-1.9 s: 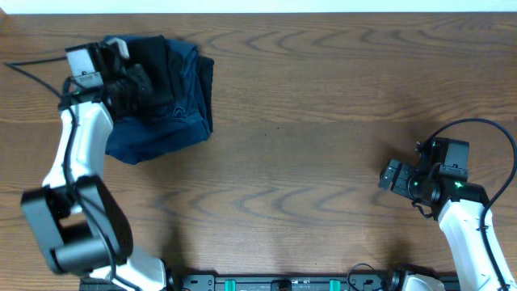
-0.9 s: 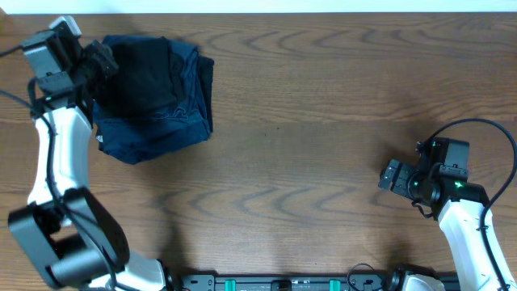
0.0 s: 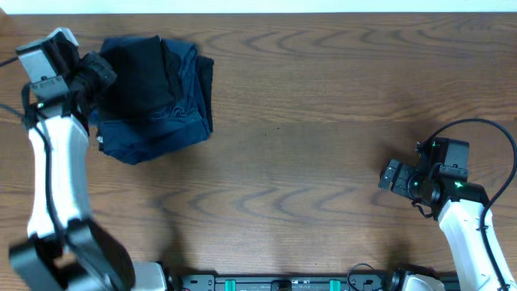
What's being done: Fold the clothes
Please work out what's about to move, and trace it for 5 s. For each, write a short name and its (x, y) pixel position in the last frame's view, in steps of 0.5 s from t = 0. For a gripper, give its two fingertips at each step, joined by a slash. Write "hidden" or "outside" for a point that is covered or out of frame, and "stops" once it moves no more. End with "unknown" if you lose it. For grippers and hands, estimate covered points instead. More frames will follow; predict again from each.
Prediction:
robot's left gripper: (106, 69)/(109, 67) (113, 110)/(143, 86) stops
robot's right gripper: (383, 172)/(419, 187) (383, 172)/(419, 187) (383, 172)/(419, 187) (383, 172)/(419, 187) (389, 161)/(426, 175) (386, 150)/(429, 150) (376, 158)/(418, 154) (372, 161)/(414, 156) (368, 165)/(412, 159) stops

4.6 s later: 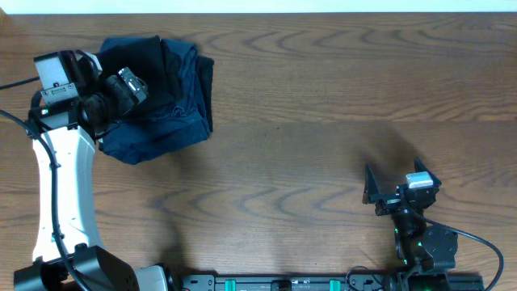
robot's left gripper: (113, 110)/(143, 86) (113, 110)/(143, 86) (113, 110)/(143, 86) (112, 109)/(143, 85) (125, 100)/(167, 86) (129, 143)/(178, 144) (149, 160)/(190, 160) (148, 154)/(187, 153) (147, 158)/(185, 155) (148, 164)/(189, 163) (148, 163)/(190, 164)

